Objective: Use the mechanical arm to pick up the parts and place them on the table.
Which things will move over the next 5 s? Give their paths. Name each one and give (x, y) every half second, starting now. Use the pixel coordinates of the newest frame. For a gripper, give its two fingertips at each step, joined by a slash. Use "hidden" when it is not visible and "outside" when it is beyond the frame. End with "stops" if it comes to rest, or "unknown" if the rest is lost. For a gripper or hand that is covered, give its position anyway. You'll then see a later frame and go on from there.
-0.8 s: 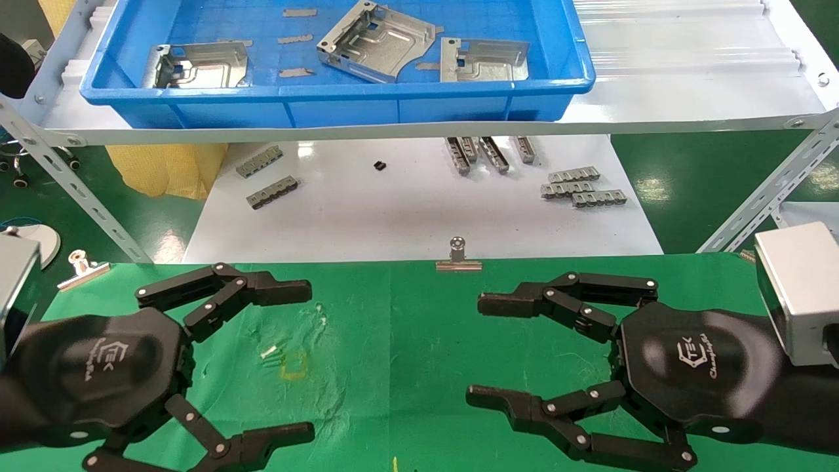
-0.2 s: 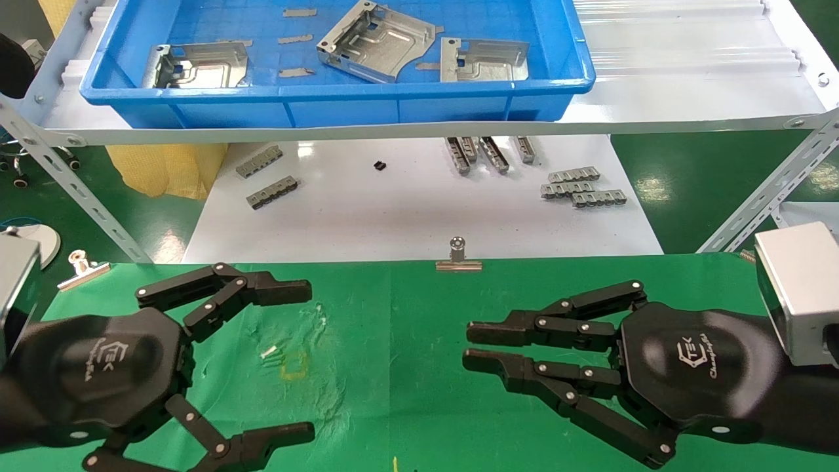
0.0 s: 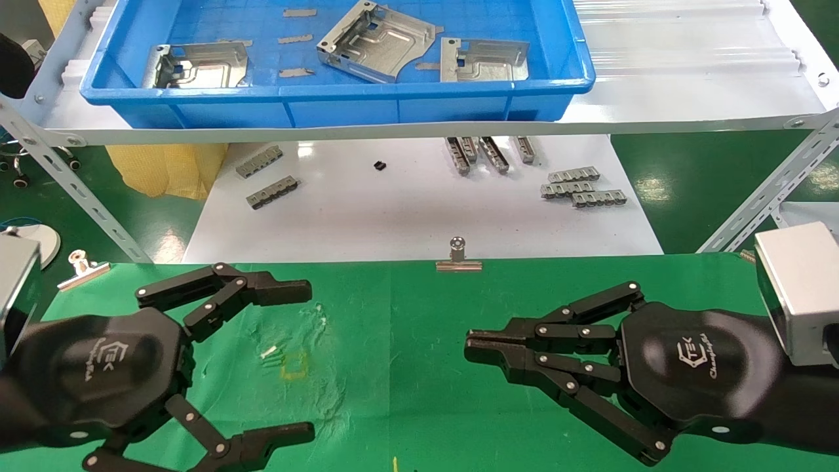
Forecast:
stamped silver metal plate: (378, 41) (378, 41) (378, 41) (383, 41) (385, 42) (385, 42) (385, 42) (375, 31) (357, 14) (337, 18) (307, 106)
robot's left gripper: (310, 414)/(307, 297) (327, 262)/(308, 175) (369, 12)/outside (355, 7)/outside (357, 8)/outside outside (368, 17)/outside (365, 23)/(336, 7) outside outside (311, 1)/outside
robot's right gripper: (468, 358)/(468, 342) (467, 353)/(468, 346) (467, 353)/(468, 346) (467, 353)/(468, 346) (468, 363)/(469, 337) (474, 392)/(477, 313) (487, 421)/(491, 294) (492, 429)/(495, 290) stops

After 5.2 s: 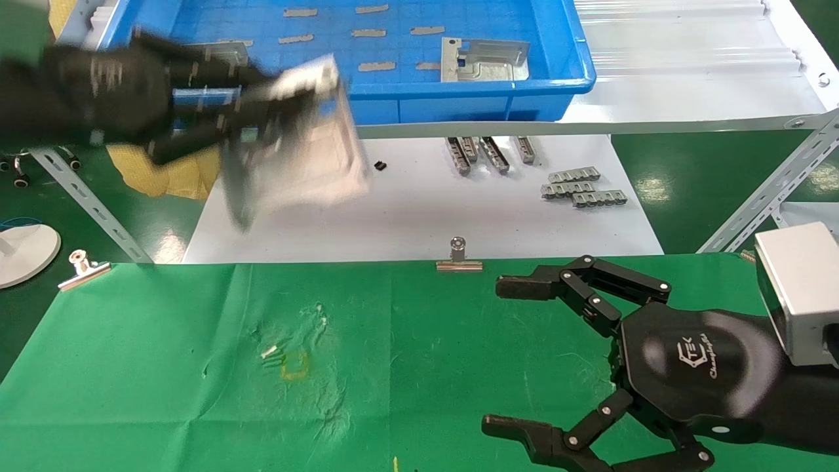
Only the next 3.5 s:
stamped silver metal plate: (295, 142) (269, 382) (281, 366) (289, 362) (295, 359) stops
robot's left gripper: (289, 100)/(286, 89) (282, 312)/(282, 302) (292, 326)/(292, 316) (291, 323)/(291, 304) (281, 323)/(276, 281) (292, 325)/(282, 266) (303, 323)/(290, 255) (309, 337)/(296, 257)

